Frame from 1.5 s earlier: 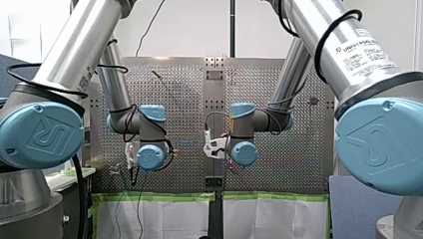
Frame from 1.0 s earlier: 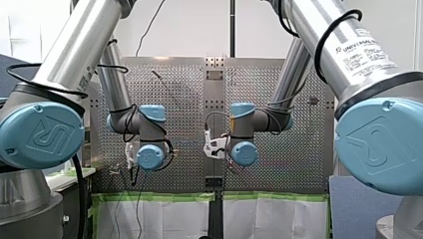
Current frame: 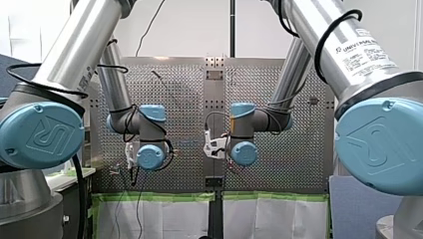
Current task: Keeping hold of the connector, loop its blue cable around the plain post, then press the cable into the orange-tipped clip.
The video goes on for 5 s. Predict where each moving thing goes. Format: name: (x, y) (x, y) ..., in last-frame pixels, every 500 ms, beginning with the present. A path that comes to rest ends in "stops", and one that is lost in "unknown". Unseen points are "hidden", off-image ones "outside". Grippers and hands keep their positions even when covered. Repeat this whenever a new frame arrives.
blue cable with connector: (159, 173) (159, 173) (159, 173) (159, 173) (159, 173) (159, 173) (159, 173) (158, 174) (158, 177) (156, 178) (153, 181)
robot's left gripper: (166, 146) (166, 146) (166, 146) (166, 146) (166, 146) (166, 146) (166, 146) (166, 146) (166, 146) (166, 146) (158, 151)
robot's right gripper: (227, 141) (227, 141) (227, 141) (227, 141) (227, 141) (227, 141) (227, 141) (227, 141) (224, 155) (225, 166) (225, 166)

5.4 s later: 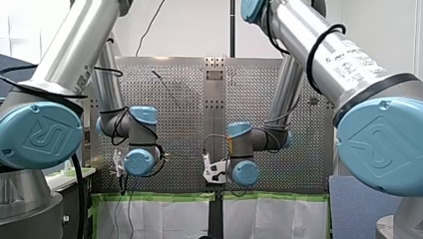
blue cable with connector: (152, 182) (157, 175) (154, 167) (150, 159) (149, 150) (147, 141) (144, 136) (141, 131) stops
robot's left gripper: (158, 151) (161, 151) (157, 138) (152, 122) (151, 100) (147, 79) (144, 57) (141, 49) (135, 52) (138, 58) (139, 67)
robot's right gripper: (226, 166) (230, 150) (232, 124) (231, 102) (222, 100) (216, 87) (214, 76) (210, 67) (211, 60) (211, 70) (212, 73)

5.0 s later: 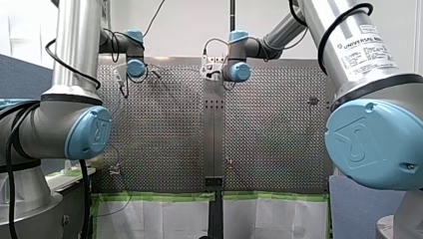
blue cable with connector: (139, 130) (137, 134) (137, 138) (137, 139) (139, 138) (141, 137) (143, 137) (146, 137) (149, 137) (153, 138) (156, 139)
robot's left gripper: (139, 67) (139, 77) (140, 82) (141, 89) (140, 89) (142, 90) (142, 96) (140, 104) stops
robot's right gripper: (212, 73) (211, 79) (207, 95) (201, 107) (199, 118) (200, 134) (203, 152) (205, 160) (211, 170) (220, 192) (229, 199)

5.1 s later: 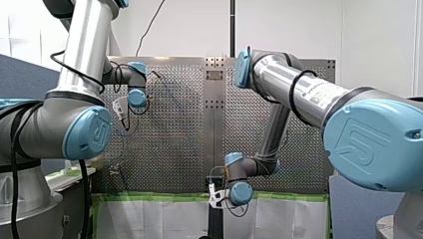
blue cable with connector: (157, 139) (161, 138) (163, 135) (163, 133) (167, 135) (171, 135) stops
robot's left gripper: (141, 102) (141, 102) (139, 102) (137, 103) (138, 104) (139, 104) (136, 108) (137, 111) (140, 101) (152, 99) (154, 92)
robot's right gripper: (231, 201) (240, 202) (247, 185) (253, 169) (260, 188) (269, 184) (264, 181) (255, 181) stops

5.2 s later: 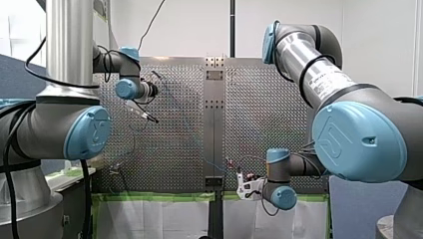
robot's left gripper: (154, 91) (148, 85) (137, 60) (140, 43) (152, 58) (151, 59) (154, 58) (149, 61) (145, 62) (143, 62) (148, 61)

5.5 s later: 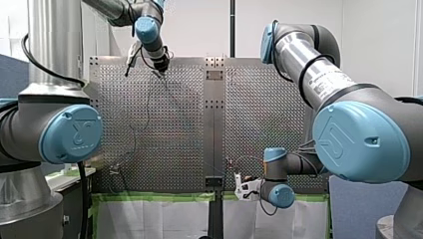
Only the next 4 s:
robot's left gripper: (165, 70) (181, 69) (183, 77) (176, 77) (175, 80) (174, 85) (170, 86) (170, 97) (173, 108)

